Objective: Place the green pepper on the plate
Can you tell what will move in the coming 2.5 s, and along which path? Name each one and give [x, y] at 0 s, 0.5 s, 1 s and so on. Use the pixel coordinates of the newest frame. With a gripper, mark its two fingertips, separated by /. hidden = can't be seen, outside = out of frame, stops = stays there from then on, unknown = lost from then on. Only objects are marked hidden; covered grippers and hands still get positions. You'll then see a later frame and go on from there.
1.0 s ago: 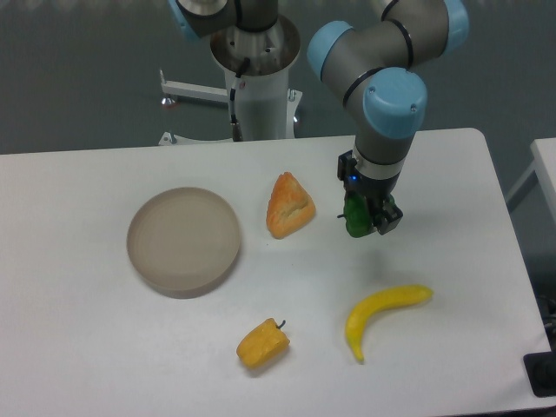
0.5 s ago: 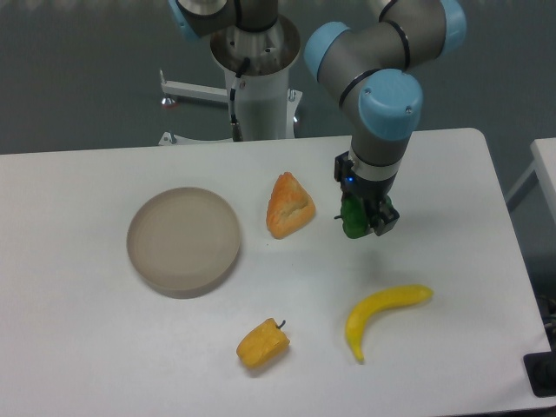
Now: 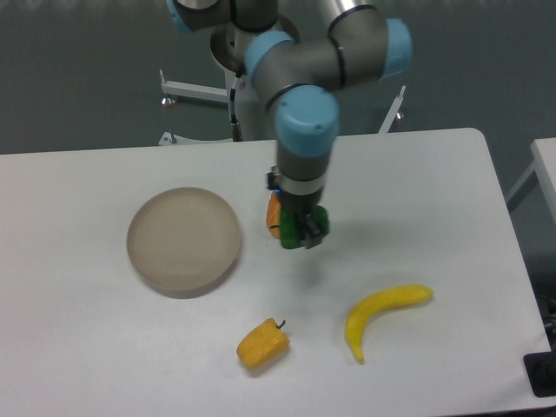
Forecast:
green pepper: [303, 227] [223, 229] [196, 222] [202, 228] stops
gripper: [303, 240]/[288, 213] [225, 243]/[210, 217] [189, 246]/[167, 211] [219, 251]/[192, 217] [319, 250]/[284, 219] [377, 232]/[352, 194]

